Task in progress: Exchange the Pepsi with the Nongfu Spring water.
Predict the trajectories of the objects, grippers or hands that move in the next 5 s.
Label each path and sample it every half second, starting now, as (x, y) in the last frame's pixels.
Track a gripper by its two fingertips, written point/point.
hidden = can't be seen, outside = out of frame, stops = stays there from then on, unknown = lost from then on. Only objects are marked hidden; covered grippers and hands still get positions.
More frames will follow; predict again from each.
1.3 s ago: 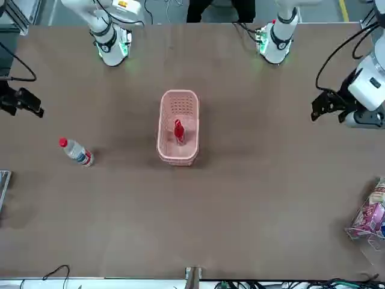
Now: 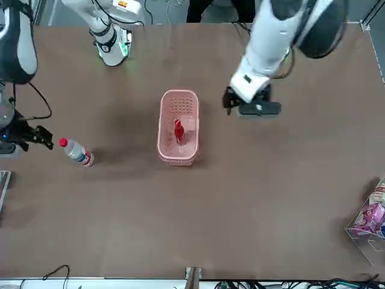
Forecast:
small red bottle: (179, 132) (179, 132) (179, 132) (179, 132) (179, 132) (180, 132) (181, 129) (206, 116) (269, 132) (297, 147) (295, 147)
clear water bottle with red cap: (78, 152) (78, 152) (78, 152) (78, 152) (78, 152) (77, 152) (78, 150) (82, 146) (105, 132) (144, 105) (156, 113)
left gripper: (51, 149)/(53, 144) (62, 150)/(64, 144) (68, 150)/(71, 143) (72, 149)/(74, 142) (73, 150)/(75, 142) (71, 151)/(73, 144) (71, 148)/(73, 142) (75, 146)/(77, 139) (99, 132)/(102, 123) (135, 98)/(144, 96) (149, 108)/(158, 106)
right gripper: (229, 115)/(227, 109) (190, 118)/(197, 116) (174, 126)/(185, 125) (174, 126)/(184, 126) (175, 127)/(183, 127) (176, 128)/(183, 127) (178, 122)/(185, 122) (203, 107)/(211, 106) (277, 128)/(273, 122) (305, 146)/(302, 140) (303, 146)/(300, 140)

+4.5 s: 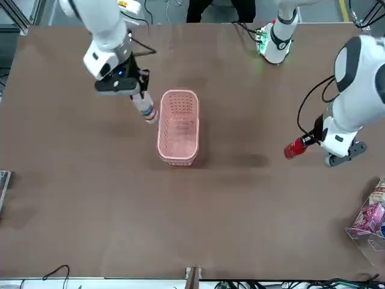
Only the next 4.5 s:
clear water bottle with red cap: (144, 105) (156, 113) (169, 121) (182, 129) stops
left gripper: (135, 98)/(144, 96) (149, 108)/(158, 106) (164, 117)/(172, 115) (178, 127)/(186, 125) (177, 128)/(187, 126) (174, 132)/(184, 129) (155, 143)/(159, 138) (115, 135)/(119, 129) (76, 126)/(79, 119) (44, 119)/(46, 112)
right gripper: (305, 146)/(302, 140) (303, 146)/(300, 140) (300, 147)/(297, 141) (298, 148)/(295, 141) (298, 147)/(295, 140) (302, 143)/(299, 137) (312, 130)/(310, 123) (309, 124)/(308, 117) (306, 117)/(305, 110) (304, 111)/(303, 105)

